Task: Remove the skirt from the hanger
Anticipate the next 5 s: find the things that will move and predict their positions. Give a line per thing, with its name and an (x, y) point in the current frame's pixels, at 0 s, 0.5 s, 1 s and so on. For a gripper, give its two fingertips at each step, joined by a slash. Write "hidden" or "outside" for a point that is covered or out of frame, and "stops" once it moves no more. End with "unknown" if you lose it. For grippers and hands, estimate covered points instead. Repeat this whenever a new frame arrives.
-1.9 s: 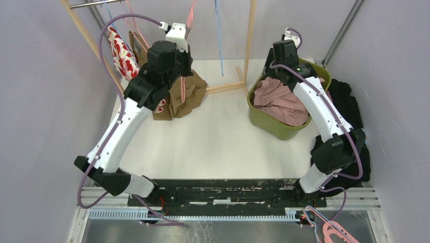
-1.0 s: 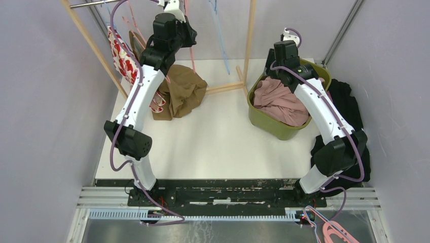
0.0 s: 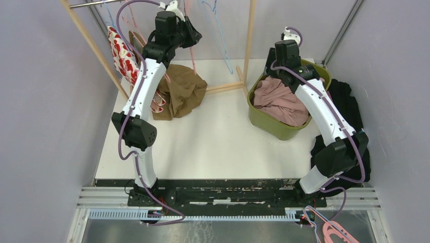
pink wire hanger: (190, 32) (190, 38) (195, 38) (191, 38) (197, 39) (193, 37) (191, 35) (191, 34) (187, 34) stops
brown skirt: (172, 87) (172, 87) (172, 87) (172, 87) (172, 87) (172, 87) (172, 86) (173, 80) (173, 77) stops
robot's left gripper: (198, 36)/(201, 35) (193, 39)/(201, 37) (192, 31)/(205, 31) (159, 38)/(174, 37) (150, 41)/(164, 37) (142, 44)/(156, 39) (141, 46)/(154, 42) (155, 44)/(155, 44) (153, 44)/(153, 44) (145, 40)/(145, 40) (144, 47)/(144, 47)
robot's right gripper: (267, 69)/(279, 71) (266, 71)/(278, 73) (267, 74)/(278, 75) (267, 74)/(278, 76) (264, 75)/(275, 76) (263, 74)/(274, 76) (263, 76)/(273, 76) (262, 78)/(271, 78) (259, 83)/(266, 84) (258, 85)/(266, 86) (258, 87)/(265, 87)

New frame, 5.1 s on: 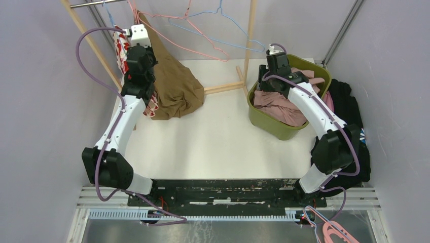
pink wire hanger: (186, 35) (189, 35) (193, 35) (193, 36) (191, 37) (195, 36) (191, 37) (193, 37) (192, 38) (190, 37) (189, 36)
pink wire hanger: (140, 38) (154, 57) (167, 76) (179, 91) (187, 99) (189, 105) (188, 111) (190, 113) (194, 111) (198, 108) (197, 97)
brown skirt: (171, 78) (176, 85) (181, 92) (185, 99) (186, 105) (186, 108) (184, 110) (184, 110) (188, 112) (198, 109) (200, 111)
white skirt with red flowers: (134, 72) (137, 67) (141, 62) (139, 62) (135, 68) (140, 67) (135, 69) (138, 68) (138, 68) (138, 65) (140, 61)
robot's left gripper: (144, 48)/(144, 48) (151, 65)/(151, 65) (169, 83)/(169, 83) (185, 105)/(185, 105) (191, 115)/(191, 115) (191, 122)/(191, 122) (191, 128)/(191, 128) (192, 129)/(192, 129) (194, 129)/(194, 129) (194, 125)/(194, 125) (194, 121)/(194, 121)
robot's right gripper: (258, 87)/(265, 87) (259, 87)/(267, 87) (258, 87)/(266, 85) (233, 107)/(240, 102) (217, 116)/(223, 113) (210, 98)/(216, 96) (205, 99)/(211, 97) (212, 96)/(212, 96) (221, 94)/(221, 94) (246, 78)/(246, 78) (240, 75)/(240, 75)

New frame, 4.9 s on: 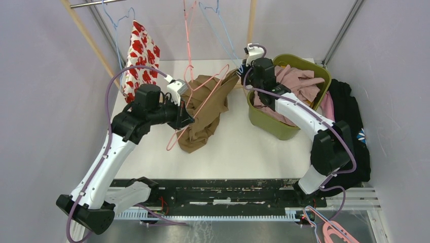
pink wire hanger: (198, 101) (194, 81) (176, 59) (171, 69) (163, 70) (162, 75) (163, 78) (164, 79) (170, 80) (170, 83) (166, 79)
brown skirt: (203, 109) (189, 119) (177, 132) (180, 131) (232, 93) (281, 71) (301, 62) (311, 59) (304, 85) (288, 95) (286, 98)
white skirt with red flowers: (141, 62) (136, 61) (136, 59) (130, 60) (128, 63) (132, 67) (131, 66) (131, 64) (131, 62) (135, 59) (137, 58)
robot's left gripper: (194, 120)/(194, 120) (195, 102)/(195, 102) (185, 76)/(185, 76) (180, 80)/(180, 80) (171, 92)/(171, 92) (169, 96)/(169, 96) (167, 98)/(167, 98) (170, 97)/(170, 97) (175, 98)/(175, 98) (174, 100)/(174, 100) (171, 97)/(171, 97)
robot's right gripper: (241, 71)/(241, 71) (206, 113)/(206, 113) (181, 132)/(181, 132) (197, 115)/(197, 115) (263, 3)/(263, 3) outside outside outside (350, 27)/(350, 27) (298, 54)/(298, 54) (271, 104)/(271, 104)

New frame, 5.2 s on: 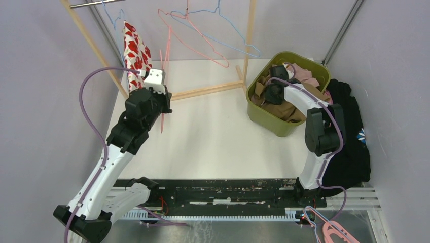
pink wire hanger: (165, 77) (161, 68) (160, 56) (161, 42) (160, 31) (161, 28) (162, 30) (159, 34) stops
white skirt with red flowers: (137, 58) (138, 59) (137, 63) (134, 68) (133, 71) (134, 72) (135, 72) (136, 72) (141, 66) stops
robot's left gripper: (170, 93)/(170, 93) (165, 83)/(165, 83) (168, 78)/(168, 78) (160, 52)/(160, 52) (167, 42)/(167, 42) (166, 37)/(166, 37) (170, 42)/(173, 41) (158, 47)/(171, 45) (147, 59)/(165, 60) (116, 41)/(143, 43) (114, 35)/(138, 36)
robot's right gripper: (268, 101)/(270, 102) (278, 94)/(292, 99) (278, 95)/(293, 97) (273, 79)/(289, 81) (268, 74)/(284, 75) (266, 75)/(282, 75) (266, 75)/(281, 76) (265, 78)/(280, 79) (262, 81)/(279, 80) (255, 84)/(272, 81) (254, 84)/(271, 80)

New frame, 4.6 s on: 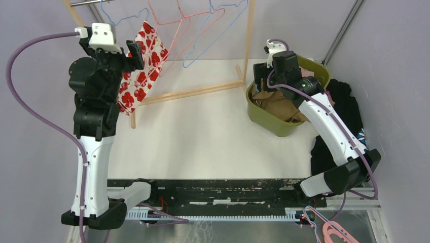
blue wire hanger: (121, 40) (122, 39) (123, 39) (126, 37) (128, 36) (127, 35) (126, 35) (127, 32) (126, 28) (130, 37) (142, 62)
white skirt with red flowers: (142, 68) (141, 66) (139, 67) (143, 64) (146, 62) (144, 63) (145, 63) (147, 55) (148, 47) (152, 56) (160, 87)
robot's left gripper: (113, 41)/(140, 43) (109, 31)/(134, 32) (99, 44)/(123, 45) (124, 43)/(131, 43) (128, 42)/(128, 42) (127, 37)/(127, 37) (126, 39)/(126, 39) (130, 33)/(130, 33) (128, 28)/(128, 28) (131, 42)/(131, 42) (143, 66)/(143, 66)
robot's right gripper: (255, 84)/(271, 81) (254, 84)/(271, 81) (253, 86)/(270, 82) (252, 88)/(269, 84) (252, 91)/(269, 87) (252, 94)/(268, 90) (251, 98)/(266, 94) (250, 101)/(265, 97) (249, 103)/(264, 99) (249, 104)/(263, 100) (220, 117)/(231, 106)

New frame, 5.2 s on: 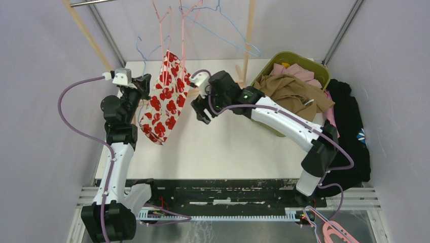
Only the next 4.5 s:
pink wire hanger: (185, 34) (186, 34) (187, 34) (187, 34) (187, 34) (206, 35) (192, 29) (196, 30) (195, 35) (197, 35)
pink wire hanger: (163, 37) (165, 37) (168, 37) (164, 36) (168, 36) (182, 37) (169, 32) (164, 34) (155, 32) (156, 37)
blue wire hanger: (148, 72) (150, 74) (153, 73) (155, 72) (160, 72) (160, 72) (160, 72) (159, 72) (162, 73) (163, 73)
white skirt with red flowers: (165, 99) (163, 98) (165, 92) (171, 91) (183, 86) (226, 76) (318, 105) (300, 77) (299, 75) (287, 90)
robot's right gripper: (198, 118)/(207, 106) (161, 143)/(167, 129) (158, 135)/(167, 124) (184, 115)/(184, 115) (226, 93)/(226, 93) (295, 37)/(295, 37) (334, 5)/(334, 5) outside outside (301, 65)/(301, 65)

